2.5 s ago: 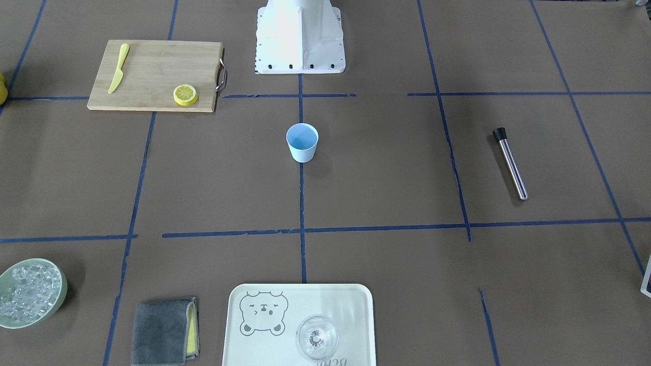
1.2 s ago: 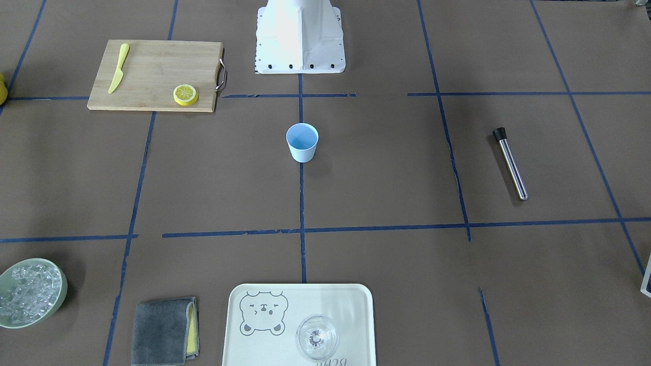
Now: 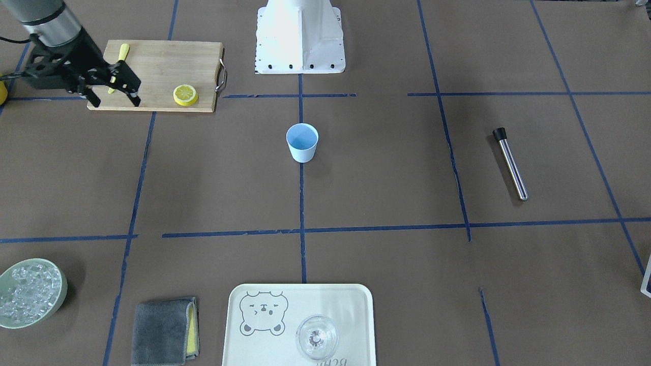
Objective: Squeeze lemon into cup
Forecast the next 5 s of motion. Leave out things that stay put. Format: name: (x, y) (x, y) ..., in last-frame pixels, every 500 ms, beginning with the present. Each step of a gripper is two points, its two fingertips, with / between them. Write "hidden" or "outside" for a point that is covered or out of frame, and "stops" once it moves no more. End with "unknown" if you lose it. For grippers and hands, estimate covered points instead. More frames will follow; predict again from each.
robot's right gripper: (137, 105)/(100, 106) (190, 86)/(156, 87) (199, 90)/(166, 90) (202, 92)/(170, 92) (205, 93)/(173, 93) (205, 96)/(173, 95) (204, 96)/(172, 95) (202, 97)/(172, 97) stops

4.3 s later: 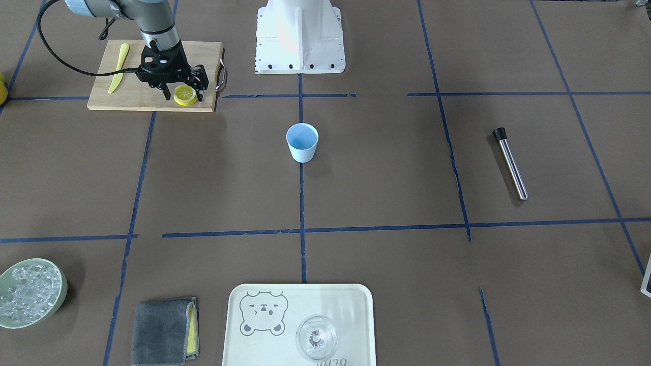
yellow lemon slice: (185, 95) (185, 95) (185, 95) (185, 94) (186, 93) (186, 91) (185, 89) (184, 87) (203, 92) (240, 104) (278, 116)
robot's right gripper: (199, 99)/(170, 98) (201, 99)/(171, 98) (199, 99)/(172, 98) (198, 99)/(176, 98) (197, 97)/(178, 97) (197, 96)/(179, 96) (194, 91)/(179, 90) (192, 88)/(177, 88) (197, 88)/(182, 88) (237, 92)/(220, 92) (287, 114)/(270, 114)

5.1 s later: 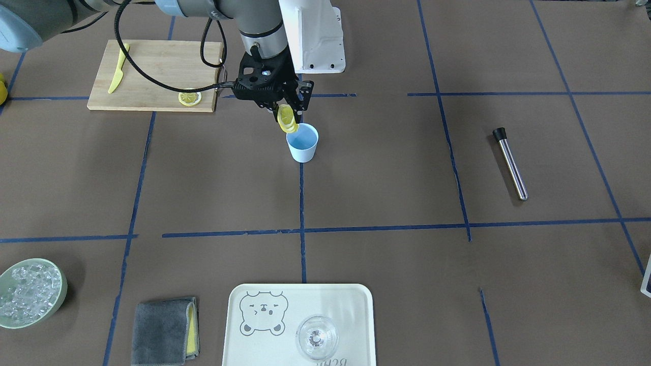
yellow lemon slice: (287, 119) (291, 121) (296, 122) (300, 132) (302, 143) stops
robot's left gripper: outside outside outside outside outside outside outside/(632, 123) (610, 112)/(569, 113) (564, 136)/(525, 137) (556, 159)/(521, 161) (534, 167)/(502, 170)
robot's right gripper: (295, 120)/(278, 119) (304, 124)/(287, 123) (307, 125)/(289, 123) (310, 127)/(288, 125) (316, 125)/(281, 122) (299, 130)/(262, 127) (220, 142)/(177, 143) (78, 147)/(28, 156) outside outside outside

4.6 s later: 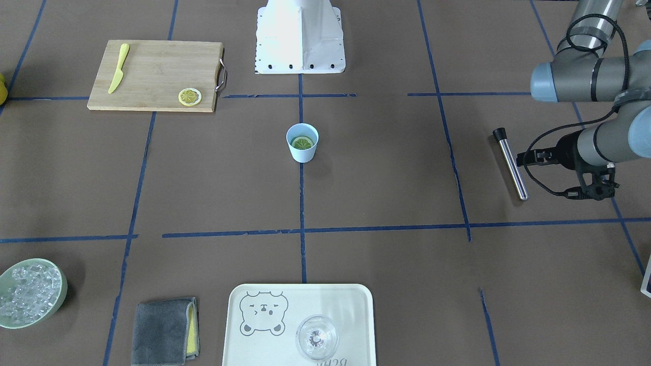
steel muddler with black tip: (511, 164) (511, 164) (511, 164) (511, 164) (511, 164) (511, 164) (502, 161) (452, 147) (402, 133) (364, 112) (341, 111)
robot's left gripper: (554, 161)/(519, 163) (532, 167)/(500, 170) (534, 171)/(501, 174) (535, 174)/(504, 176) (524, 175)/(509, 177) (519, 175)/(509, 175) (521, 178)/(510, 178) (490, 183)/(476, 182) (417, 143)/(402, 141) (371, 109)/(357, 105) (353, 116)/(340, 113)

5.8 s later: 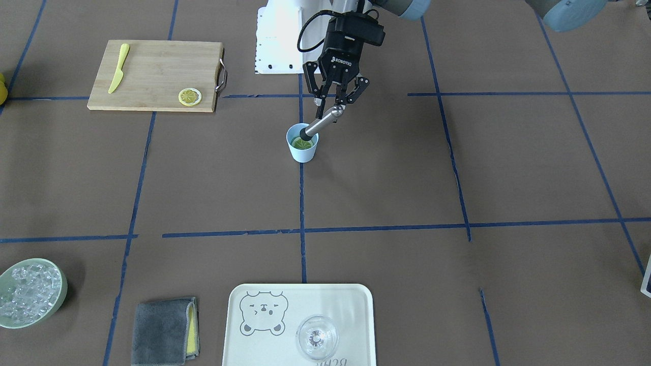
steel muddler with black tip: (321, 123) (316, 126) (313, 134) (329, 138) (351, 140) (387, 143) (451, 144) (490, 128) (498, 138) (505, 148) (513, 158)
robot's left gripper: (331, 124)/(319, 121) (324, 128)/(312, 125) (321, 139)/(310, 136) (319, 128)/(307, 125) (332, 122)/(320, 117) (395, 152)/(382, 149) (465, 154)/(453, 151) (497, 135)/(486, 133) (511, 130)/(501, 128) (516, 163)/(506, 163) (523, 169)/(513, 170)

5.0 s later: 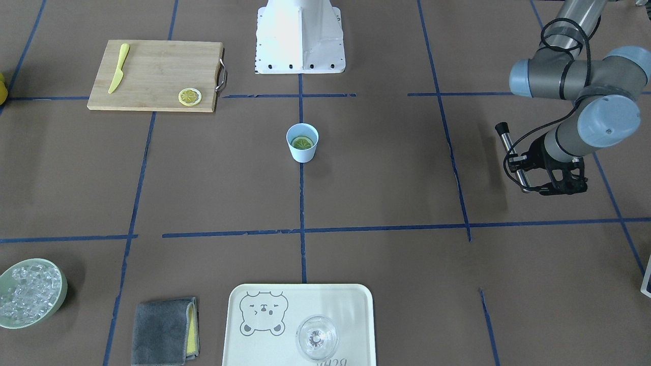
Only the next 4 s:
robot's left gripper: (523, 169)/(513, 170) (535, 170)/(503, 172) (569, 185)/(531, 185) outside/(621, 178) outside outside outside stops

